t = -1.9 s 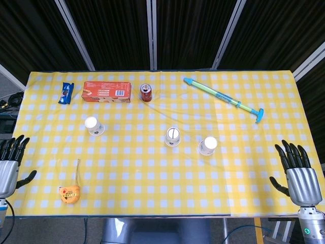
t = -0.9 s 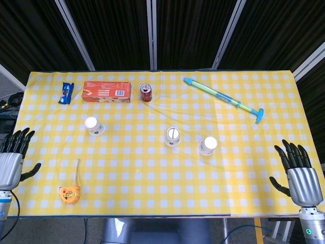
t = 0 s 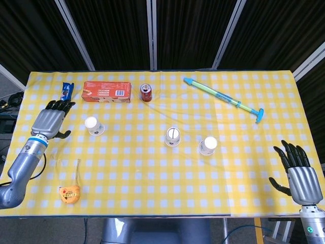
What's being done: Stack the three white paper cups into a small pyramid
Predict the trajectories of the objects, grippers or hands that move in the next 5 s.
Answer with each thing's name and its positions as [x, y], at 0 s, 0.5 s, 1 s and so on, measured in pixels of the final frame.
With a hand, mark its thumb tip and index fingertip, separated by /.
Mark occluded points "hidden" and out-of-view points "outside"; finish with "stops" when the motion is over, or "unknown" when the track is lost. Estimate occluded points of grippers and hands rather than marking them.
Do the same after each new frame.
white paper cup: [94, 126] [94, 126] [94, 126] [94, 126] [102, 126] [126, 129] [147, 133] [155, 136] stops
left hand: [70, 132]/[75, 103] [80, 131]/[85, 110] [85, 133]/[90, 113] [86, 132]/[90, 115] [93, 130]/[98, 116] [117, 132]/[123, 119] [138, 135]/[145, 122] [147, 138]/[155, 122] [144, 139]/[154, 115] [97, 147]/[101, 117] [68, 161]/[68, 131]
right hand: [270, 178]/[274, 147] [274, 176]/[280, 145] [275, 176]/[281, 145] [274, 177]/[280, 146] [273, 177]/[280, 146] [276, 176]/[283, 145] [280, 176]/[288, 144] [281, 175]/[289, 144] [281, 176]/[289, 145] [275, 174]/[282, 144] [246, 172]/[244, 146]

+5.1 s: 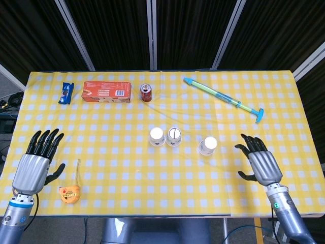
white paper cup: [208, 146] [208, 146] [208, 146] [207, 145] [198, 139] [179, 128] [169, 132] [165, 133] stops
left hand: [64, 164]/[63, 134] [64, 164]/[63, 134] [65, 164]/[64, 133] [64, 163]/[63, 132] [63, 163]/[62, 132] [61, 162]/[59, 130] [61, 161]/[58, 130] [60, 161]/[58, 130] [60, 161]/[57, 129] stops
right hand: [239, 172]/[235, 146] [218, 163]/[212, 138] [211, 155]/[207, 135] [210, 152]/[207, 135] [203, 145]/[200, 130] [184, 135]/[180, 119] [173, 138]/[168, 123] [169, 139]/[163, 123] [169, 138]/[163, 122] [173, 137]/[167, 120] [183, 138]/[176, 115]

